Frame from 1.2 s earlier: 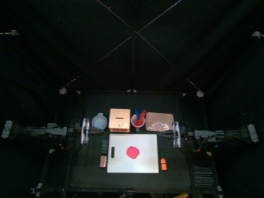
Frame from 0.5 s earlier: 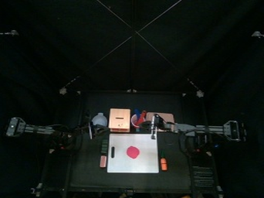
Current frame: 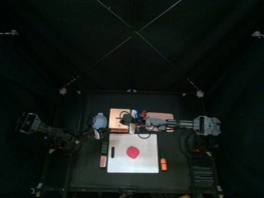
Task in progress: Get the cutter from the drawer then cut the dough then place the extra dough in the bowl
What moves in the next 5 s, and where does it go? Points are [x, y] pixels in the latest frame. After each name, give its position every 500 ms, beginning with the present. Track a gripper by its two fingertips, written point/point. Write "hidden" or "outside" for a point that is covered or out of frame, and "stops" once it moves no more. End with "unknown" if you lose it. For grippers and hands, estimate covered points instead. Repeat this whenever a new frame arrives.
wooden drawer with red front: [120, 126] [120, 126] [120, 126] [120, 126] [120, 126] [120, 126] [120, 126] [120, 126] [120, 128] [120, 129] [120, 131]
left gripper: [111, 130]/[111, 129] [117, 133]/[116, 132] [120, 134]/[118, 133] [121, 134]/[117, 132] [121, 133]/[117, 131] [121, 132]/[117, 131] [122, 132]/[118, 131] [121, 132]/[119, 132] [121, 135]/[120, 134] [122, 137]/[120, 136] [122, 139]/[120, 138]

